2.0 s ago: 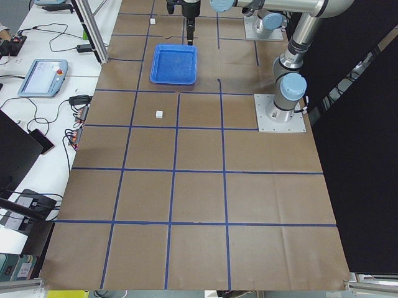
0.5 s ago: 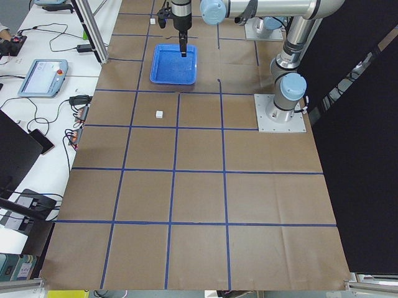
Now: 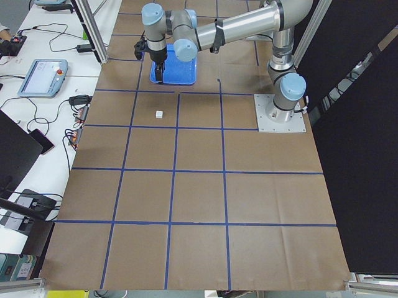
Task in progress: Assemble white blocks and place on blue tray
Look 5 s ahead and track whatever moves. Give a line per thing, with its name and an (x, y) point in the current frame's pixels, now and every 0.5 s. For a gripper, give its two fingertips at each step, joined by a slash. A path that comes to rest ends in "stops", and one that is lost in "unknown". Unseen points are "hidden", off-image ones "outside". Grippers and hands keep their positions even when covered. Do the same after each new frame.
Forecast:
white block: (159, 114) (159, 114) (159, 114) (159, 113) (159, 110) (163, 101) (170, 88) (177, 75) (180, 68) stops
white block: hidden hidden hidden (152, 21) (152, 21) (152, 20) (152, 18) (151, 16) (156, 17) (164, 19) (169, 21)
robot's left gripper: (161, 83)/(163, 71) (157, 105)/(158, 92) (158, 116)/(160, 103) (159, 118)/(161, 108) (158, 115)/(160, 110) (159, 97)/(163, 93) (167, 77)/(173, 75) (177, 72)/(182, 71) (178, 69)/(183, 69) stops
robot's right gripper: outside outside outside (154, 2)/(140, 2) (155, 15)/(142, 15) (158, 20)/(146, 21) (156, 22)/(150, 22) (155, 19)/(150, 19) (158, 16)/(153, 16) (168, 19)/(163, 19) (177, 27)/(171, 27)

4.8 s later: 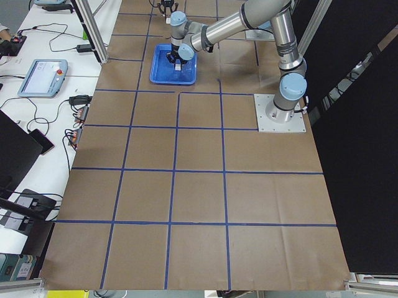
white block: (169, 21) hidden hidden hidden hidden (183, 59) (181, 60) (179, 62) stops
robot's left gripper: (175, 68)/(181, 69) (173, 66)/(182, 67) (171, 63)/(181, 63) (181, 56)/(192, 54) (188, 48)/(199, 44) (187, 46)/(193, 39) (186, 44)/(189, 33) (189, 42)/(191, 30) stops
robot's right gripper: (172, 22)/(167, 22) (179, 31)/(174, 31) (182, 37)/(177, 37) (183, 44)/(177, 43) (185, 54)/(179, 54) (187, 61)/(182, 60) (185, 63)/(180, 62) (182, 63)/(177, 63) stops

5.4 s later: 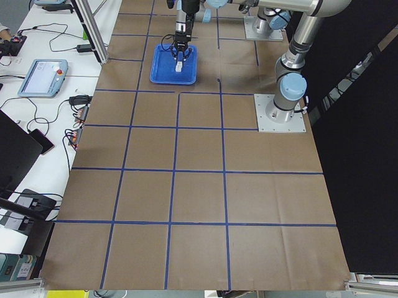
robot's right gripper: (183, 65)/(177, 65) (182, 66)/(177, 65) (182, 66)/(176, 65) (182, 66)/(176, 65) (182, 66)/(176, 65) (182, 66)/(176, 65) (182, 66)/(176, 65) (182, 66)/(176, 65) (185, 63)/(172, 61) (183, 48)/(170, 46) (181, 25)/(170, 21)

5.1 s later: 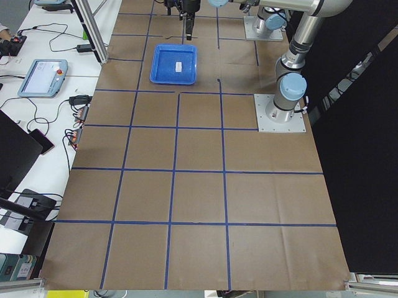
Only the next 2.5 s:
robot's right gripper: (181, 21)/(171, 16) (188, 2)/outside outside outside outside outside

